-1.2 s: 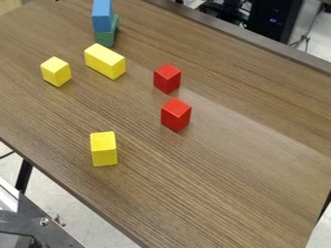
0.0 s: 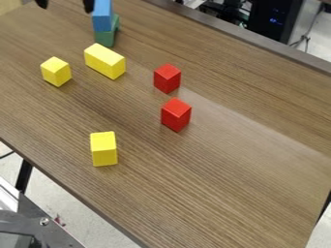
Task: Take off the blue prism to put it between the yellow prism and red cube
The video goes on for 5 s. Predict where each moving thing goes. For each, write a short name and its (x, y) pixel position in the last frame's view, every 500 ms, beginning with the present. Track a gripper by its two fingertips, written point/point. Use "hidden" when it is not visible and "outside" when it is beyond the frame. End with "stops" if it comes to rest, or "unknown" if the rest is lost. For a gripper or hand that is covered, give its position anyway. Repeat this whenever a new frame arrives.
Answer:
blue rectangular block: (102, 14) (102, 14) (102, 14) (102, 14) (102, 14) (102, 14) (102, 14) (100, 15) (96, 15) (93, 16) (110, 12)
black robot gripper: (44, 8)/(89, 12) (65, 6)/(106, 11) (76, 2)/(115, 6) (81, 2)/(118, 8) (79, 4)/(114, 9) (77, 2)/(111, 6) (78, 1)/(111, 3) (80, 3)/(110, 6) (80, 8)/(107, 10) (80, 12)/(104, 13) (98, 5)/(121, 8)

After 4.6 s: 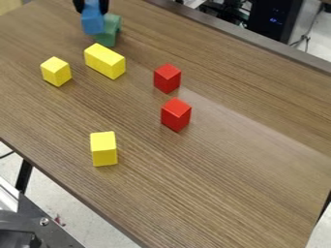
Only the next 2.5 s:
blue rectangular block: (92, 17) (114, 11) (136, 28) (148, 39) (151, 48) (155, 58)
black robot gripper: (80, 12)/(103, 14) (103, 3)/(125, 6) (126, 18)/(150, 26) (138, 28)/(162, 38) (143, 37)/(165, 48) (147, 48)/(168, 59)

